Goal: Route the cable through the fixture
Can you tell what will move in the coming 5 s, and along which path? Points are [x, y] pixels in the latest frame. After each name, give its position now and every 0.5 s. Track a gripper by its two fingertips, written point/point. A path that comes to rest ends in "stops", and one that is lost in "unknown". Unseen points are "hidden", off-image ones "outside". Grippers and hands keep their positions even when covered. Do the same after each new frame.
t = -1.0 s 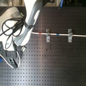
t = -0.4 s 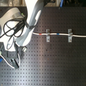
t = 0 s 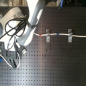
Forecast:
white cable with red and blue marks: [36, 34] [36, 34] [36, 35] [36, 36] [36, 36] [36, 36] [37, 37] [37, 37] [37, 37] [37, 39] [37, 40]
robot's right gripper: [19, 36]/[19, 35] [20, 35]/[20, 35] [22, 37]/[23, 36] [19, 35]/[19, 34] [19, 34]/[19, 34] [22, 33]/[22, 32] [25, 32]/[25, 32] [24, 32]/[24, 32] [23, 30]/[24, 30] [25, 30]/[26, 31] [23, 29]/[24, 29]

